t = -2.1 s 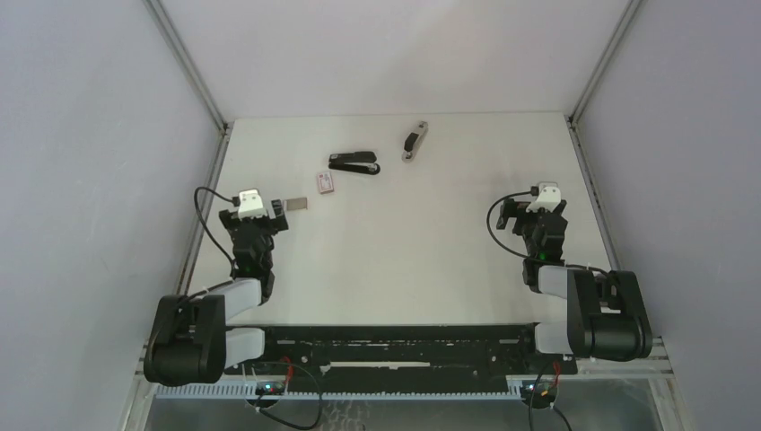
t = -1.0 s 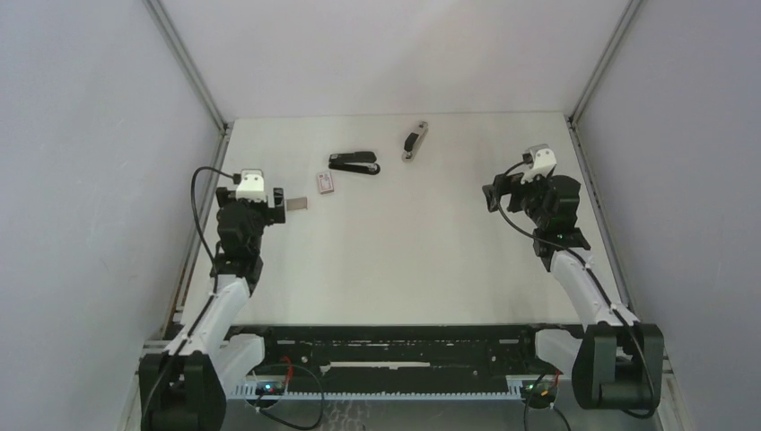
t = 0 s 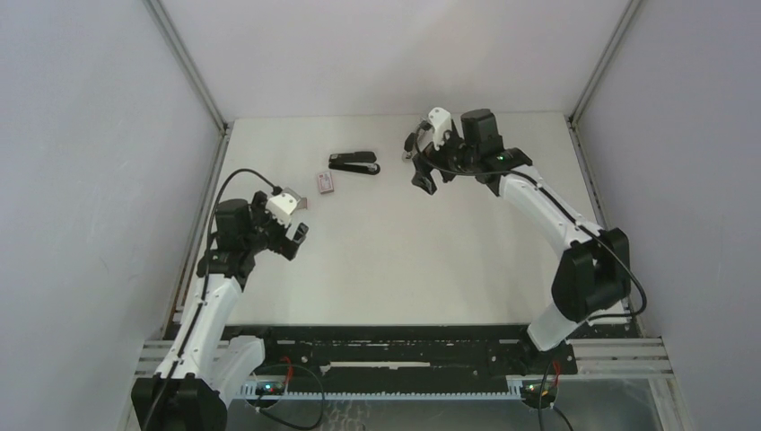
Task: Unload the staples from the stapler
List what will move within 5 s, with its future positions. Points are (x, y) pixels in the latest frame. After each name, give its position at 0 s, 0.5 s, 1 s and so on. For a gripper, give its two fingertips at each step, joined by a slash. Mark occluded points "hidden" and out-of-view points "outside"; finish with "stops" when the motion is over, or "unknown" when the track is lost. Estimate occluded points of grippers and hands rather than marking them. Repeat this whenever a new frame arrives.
black stapler: (354, 162) (354, 162) (354, 162) (354, 162) (354, 162) (354, 162) (353, 165) (353, 168) (369, 187) (387, 209) (399, 217)
robot's left gripper: (277, 215)/(304, 236) (282, 220)/(308, 241) (283, 220)/(308, 242) (284, 221)/(308, 243) (285, 225)/(309, 246) (286, 227)/(309, 249) (287, 228)/(310, 249) (288, 229)/(311, 251) (289, 229)/(311, 251) (291, 224)/(313, 247) (340, 184)/(354, 211)
robot's right gripper: (412, 182)/(433, 158) (384, 159)/(403, 134) (372, 171)/(388, 145) (364, 165)/(378, 142) (362, 169)/(376, 148) (362, 174)/(372, 155) (361, 167)/(366, 158) (360, 166)/(365, 159) (373, 177)/(377, 171) (399, 207)/(402, 200) (413, 215)/(416, 208)

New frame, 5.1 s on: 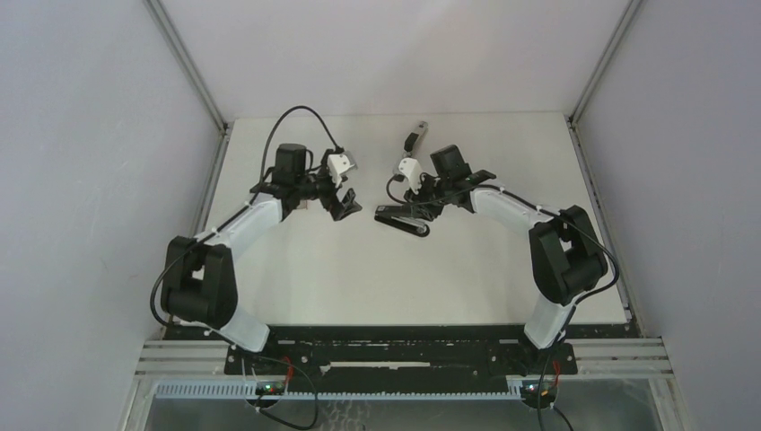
robot's left gripper: (348, 181)/(361, 207) (355, 190)/(369, 214) (354, 195)/(368, 219) (368, 188)/(379, 214) (404, 189)/(404, 217) (417, 208)/(413, 234) (418, 212)/(416, 232) (420, 215)/(418, 232) (421, 217)/(421, 225) (427, 198)/(430, 206) (420, 207)/(423, 215)
robot's right gripper: (414, 214)/(417, 207) (415, 221)/(418, 213) (415, 219)/(419, 211) (422, 217)/(436, 193) (468, 199)/(493, 183) (478, 203)/(503, 190) (476, 208)/(499, 196) (470, 211)/(493, 199) (469, 211)/(492, 200) (457, 211)/(476, 208) (446, 202)/(457, 210)

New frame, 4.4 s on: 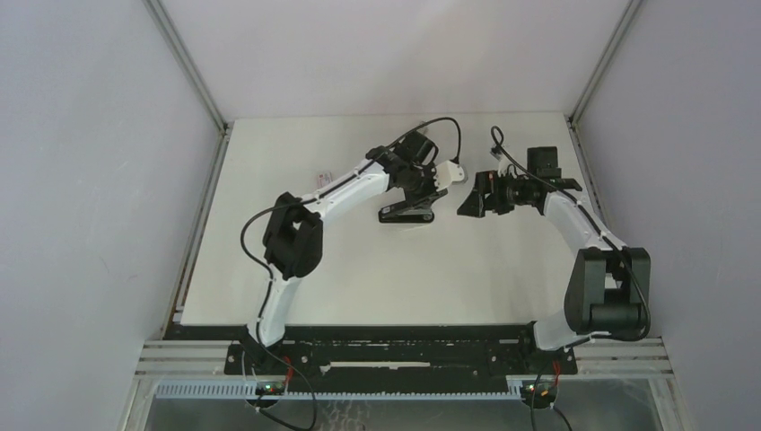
robot's left gripper: (427, 199)/(429, 208) (421, 206)/(424, 214) (419, 202)/(422, 209) (420, 203)/(423, 210) (420, 201)/(423, 208) (420, 202)/(424, 208) (420, 200)/(424, 207) (419, 199)/(422, 206) (418, 198)/(421, 205) (399, 199)/(403, 206) (374, 213)/(378, 220)
robot's right gripper: (458, 211)/(478, 207) (446, 202)/(458, 210) (432, 206)/(439, 216) (425, 210)/(430, 219) (424, 215)/(428, 223) (419, 211)/(421, 219) (418, 213)/(419, 217) (417, 212)/(418, 216) (419, 211)/(419, 214) (431, 213)/(431, 216) (433, 215)/(433, 218)

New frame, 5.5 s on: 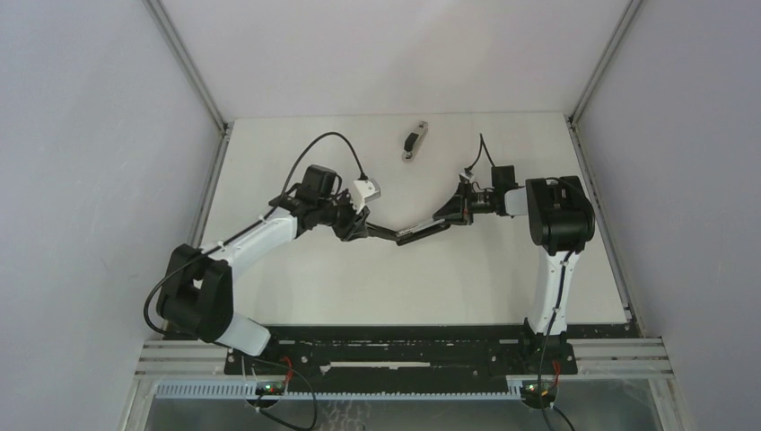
robot's left gripper: (363, 226)/(367, 233) (358, 229)/(362, 236) (356, 234)/(360, 240) (346, 240)/(353, 250) (341, 239)/(354, 258) (365, 213)/(377, 234) (380, 218)/(388, 236) (390, 222)/(395, 236) (394, 234)/(397, 243) (399, 242)/(400, 249) (403, 240)/(404, 246)

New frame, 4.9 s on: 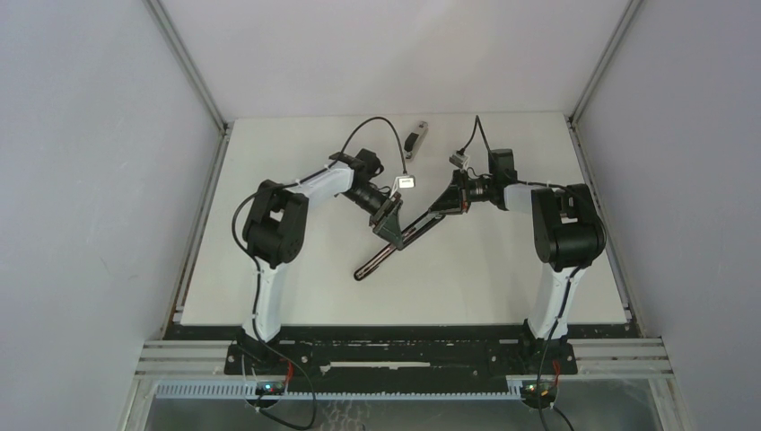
black stapler: (400, 245) (400, 245) (400, 245) (400, 246) (399, 240) (398, 233) (387, 232) (380, 229) stops
robot's left gripper: (402, 240)/(404, 247) (399, 248)/(400, 254) (401, 249)/(401, 254) (401, 250)/(402, 252) (400, 247)/(401, 250) (399, 237)/(401, 241) (386, 239)/(389, 243) (380, 232)/(383, 237) (372, 233)/(376, 241) (369, 227)/(374, 235) (369, 223)/(373, 231)
robot's right gripper: (427, 210)/(428, 211) (427, 210)/(428, 211) (427, 210)/(428, 211) (428, 211)/(428, 212) (431, 208)/(431, 213) (437, 204)/(436, 209) (449, 195)/(451, 204) (450, 195)/(454, 204) (452, 194)/(456, 203) stops

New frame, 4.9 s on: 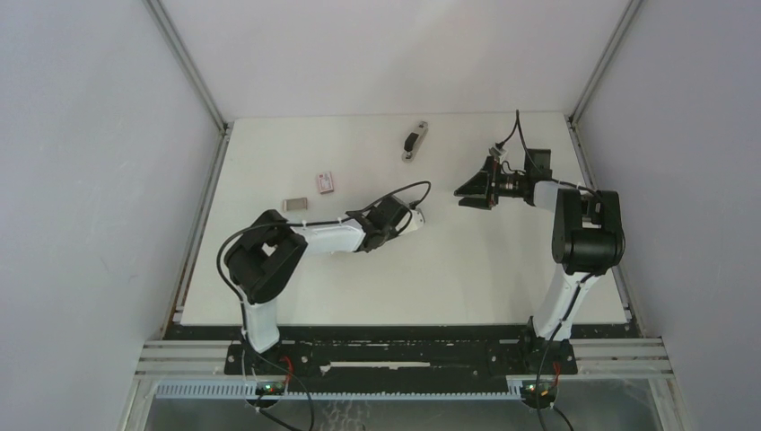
robot's left gripper: (369, 223)/(373, 232) (370, 226)/(375, 234) (373, 235)/(377, 242) (375, 231)/(380, 236) (374, 234)/(379, 237) (378, 235)/(381, 237) (377, 239)/(379, 241) (376, 244)/(378, 246) (376, 247)/(376, 249) (376, 248)/(377, 250) (371, 233)/(373, 238)
robot's right gripper: (455, 192)/(459, 201) (456, 192)/(460, 201) (455, 192)/(459, 201) (450, 194)/(455, 203) (443, 198)/(454, 187) (424, 203)/(431, 168) (408, 237)/(402, 200) (405, 240)/(398, 205) (401, 245)/(395, 221) (400, 241)/(396, 227) (406, 243)/(402, 229)

